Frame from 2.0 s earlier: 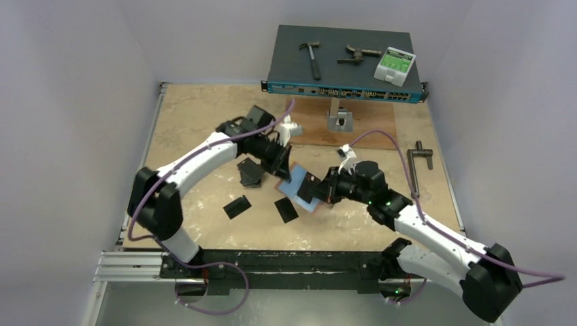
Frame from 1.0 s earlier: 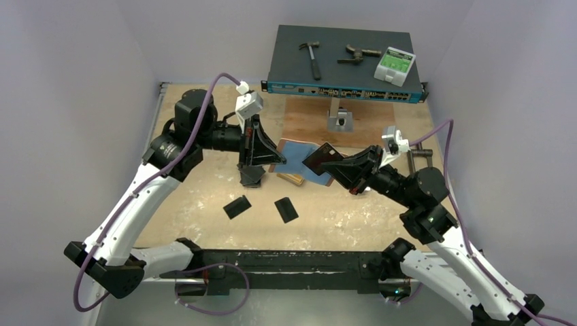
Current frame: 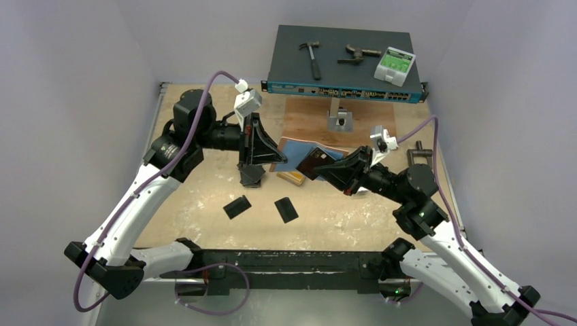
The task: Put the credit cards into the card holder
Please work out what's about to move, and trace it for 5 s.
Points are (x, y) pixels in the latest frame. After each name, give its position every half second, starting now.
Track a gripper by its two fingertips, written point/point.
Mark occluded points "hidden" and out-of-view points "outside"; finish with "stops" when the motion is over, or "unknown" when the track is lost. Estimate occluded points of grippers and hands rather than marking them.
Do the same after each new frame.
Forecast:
blue and brown card holder: (308, 159) (307, 159) (306, 164) (303, 167) (301, 169) (298, 171) (297, 173) (294, 173) stops
black credit card: (314, 163) (310, 164) (309, 168) (308, 171) (306, 172) (305, 174) (301, 176) (292, 176) (285, 174) (285, 172) (284, 167)
robot's left gripper: (287, 157)/(287, 158) (287, 157)/(287, 158) (288, 162)/(288, 163) (288, 166)/(288, 167) (287, 169)/(287, 170) (287, 169)/(287, 171) (287, 172)/(287, 173) (286, 173)/(286, 174) (288, 173)/(288, 175) (287, 171)/(287, 173) (283, 162)/(283, 164)
robot's right gripper: (314, 167)/(314, 166) (309, 167)/(310, 166) (308, 172)/(309, 170) (307, 176)/(307, 175) (305, 179)/(306, 177) (303, 179)/(303, 177) (300, 183)/(300, 181) (294, 181)/(294, 180) (286, 181)/(287, 179) (306, 183)/(312, 164) (310, 179)/(325, 162)

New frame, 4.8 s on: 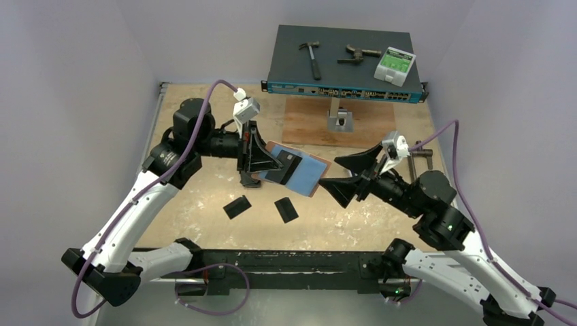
blue and brown card holder: (294, 168) (293, 170) (299, 184) (303, 210) (299, 209) (297, 204) (298, 203) (297, 207) (294, 214) (297, 216) (299, 218)
black credit card: (284, 167) (285, 167) (293, 182) (300, 209) (292, 205) (286, 198) (287, 198) hidden (285, 217) stops
robot's left gripper: (284, 164)/(284, 165) (284, 164)/(285, 165) (281, 177)/(286, 186) (270, 184)/(271, 202) (287, 199)/(276, 222) (296, 203)/(283, 222) (293, 203)/(281, 221) (287, 205)/(276, 223) (284, 190)/(277, 216) (266, 172)/(271, 193) (268, 159)/(276, 176)
robot's right gripper: (318, 178)/(333, 157) (302, 176)/(305, 171) (309, 183)/(311, 183) (313, 213)/(315, 212) (301, 206)/(302, 205) (297, 206)/(299, 205) (299, 205)/(300, 204) (302, 204)/(303, 203) (302, 214)/(303, 214) (302, 214)/(316, 209) (304, 177)/(322, 175)

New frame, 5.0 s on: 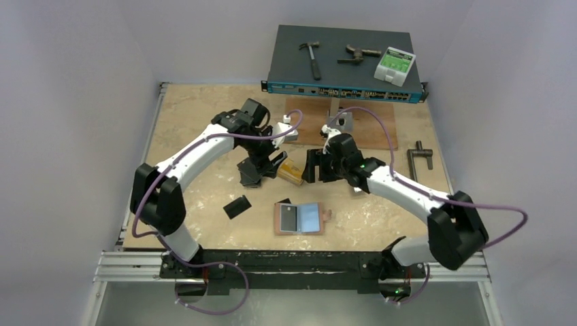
robot's left gripper: (268, 159)/(276, 176) (271, 153)/(279, 169) (281, 152)/(287, 170) (281, 154)/(287, 172) (282, 152)/(288, 170) (286, 149)/(291, 168) (290, 149)/(294, 168) (286, 152)/(290, 171) stops
robot's right gripper: (303, 176)/(321, 174) (299, 161)/(318, 159) (295, 159)/(310, 158) (296, 167)/(308, 167) (297, 166)/(305, 167) (298, 169)/(304, 170) (301, 171)/(306, 172) (306, 171)/(308, 172) (310, 174)/(312, 174) (308, 177)/(317, 179) (304, 171)/(311, 172)

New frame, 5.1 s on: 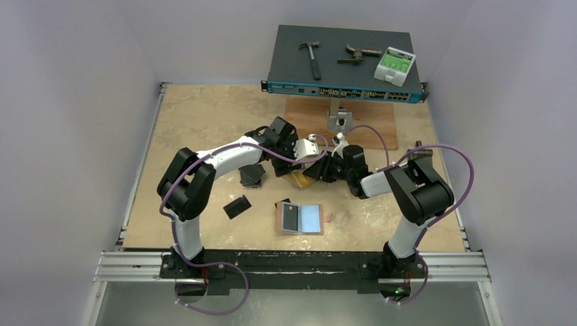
orange credit card: (302, 177) (303, 177) (303, 178) (304, 178) (305, 178) (305, 180) (308, 182) (312, 177) (303, 161) (290, 147) (285, 137)
robot's left gripper: (285, 155)/(289, 173) (288, 153)/(291, 171) (293, 154)/(296, 172) (292, 153)/(295, 172) (293, 153)/(295, 172) (293, 153)/(295, 172) (293, 153)/(294, 172) (276, 151)/(280, 174) (243, 146)/(259, 165) (268, 145)/(275, 147) (272, 135)/(274, 139)
robot's right gripper: (304, 172)/(310, 173) (305, 171)/(308, 172) (305, 173)/(308, 174) (305, 173)/(308, 174) (306, 174)/(311, 175) (311, 182)/(313, 183) (314, 182)/(314, 183) (319, 182)/(320, 182) (317, 165)/(318, 164) (298, 149)/(299, 148) (295, 141)/(295, 140)

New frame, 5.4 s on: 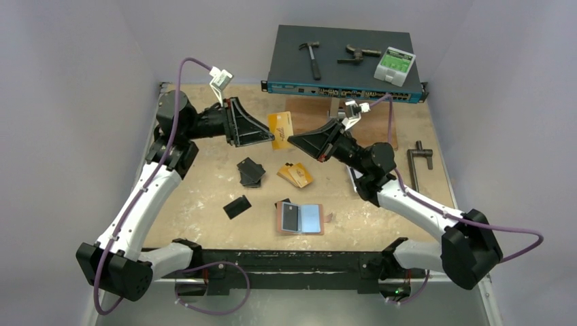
orange credit card: (281, 131) (284, 136) (287, 142) (289, 148) (292, 154) (295, 160) (298, 165) (300, 171) (303, 177) (306, 183) (308, 189)
robot's left gripper: (273, 132)/(274, 135) (273, 130)/(273, 131) (272, 135)/(272, 135) (271, 141)/(271, 141) (269, 145)/(270, 148) (268, 203)/(267, 211) (282, 204)/(280, 211) (283, 207)/(281, 215) stops
robot's right gripper: (289, 137)/(289, 137) (285, 137)/(284, 136) (280, 136)/(280, 131) (279, 139)/(279, 134) (280, 144)/(280, 144) (316, 204)/(317, 204) (325, 202)/(326, 202) (327, 204)/(328, 205) (327, 207)/(328, 207) (325, 206)/(326, 206) (319, 208)/(321, 208)

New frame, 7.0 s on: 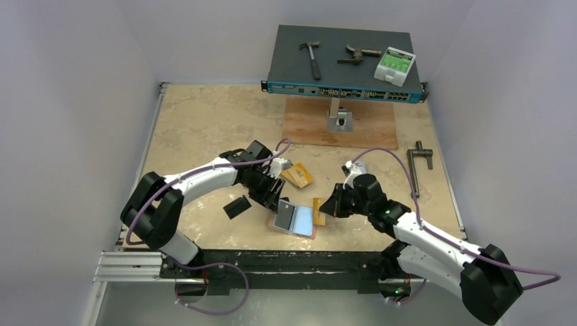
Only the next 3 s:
robot's left gripper: (269, 207)/(277, 212) (272, 210)/(279, 214) (276, 211)/(281, 214) stops

